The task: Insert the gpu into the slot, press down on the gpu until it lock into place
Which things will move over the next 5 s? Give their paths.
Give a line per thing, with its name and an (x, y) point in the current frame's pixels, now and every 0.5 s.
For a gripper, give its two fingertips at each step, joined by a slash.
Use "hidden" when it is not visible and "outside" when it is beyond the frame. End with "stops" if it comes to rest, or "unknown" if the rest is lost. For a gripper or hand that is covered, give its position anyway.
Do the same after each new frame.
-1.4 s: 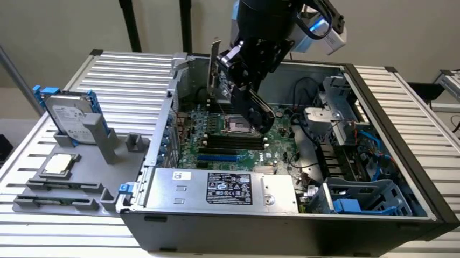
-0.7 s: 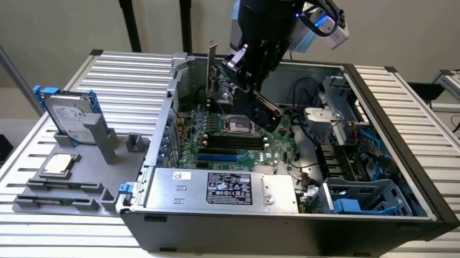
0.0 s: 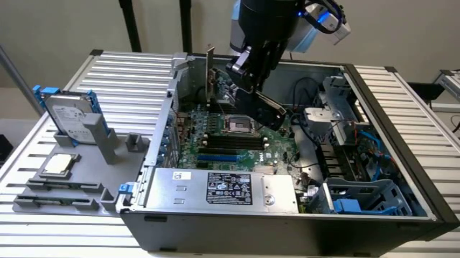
graphics card: (245, 101) (245, 101) (245, 101) (245, 101) (245, 102) (244, 104) (243, 105) (241, 109) (239, 112) (236, 114) (233, 116)
gripper: (254, 90)/(249, 95) (254, 90)/(250, 95) (254, 90)/(251, 96) (254, 91)/(252, 96) (254, 91)/(252, 97) (252, 93)/(251, 99) (251, 95)/(251, 101) (249, 98)/(250, 104) (246, 101)/(246, 108) (244, 102)/(245, 108) (243, 104)/(244, 111)

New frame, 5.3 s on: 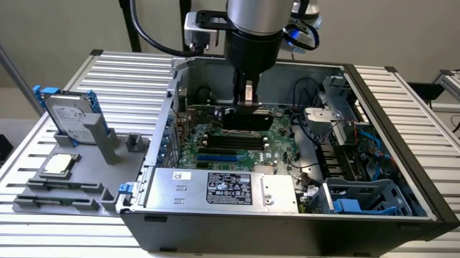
graphics card: (231, 118) (229, 121) (226, 125) (223, 128) (221, 131) (219, 134) (218, 137) (217, 140) (216, 142) stops
gripper: (240, 107)/(241, 113) (236, 110)/(237, 116) (235, 114)/(235, 120) (233, 117)/(233, 123) (230, 120)/(230, 126) (230, 123)/(230, 130) (230, 126)/(230, 133) (229, 129)/(229, 135) (228, 132)/(228, 138) stops

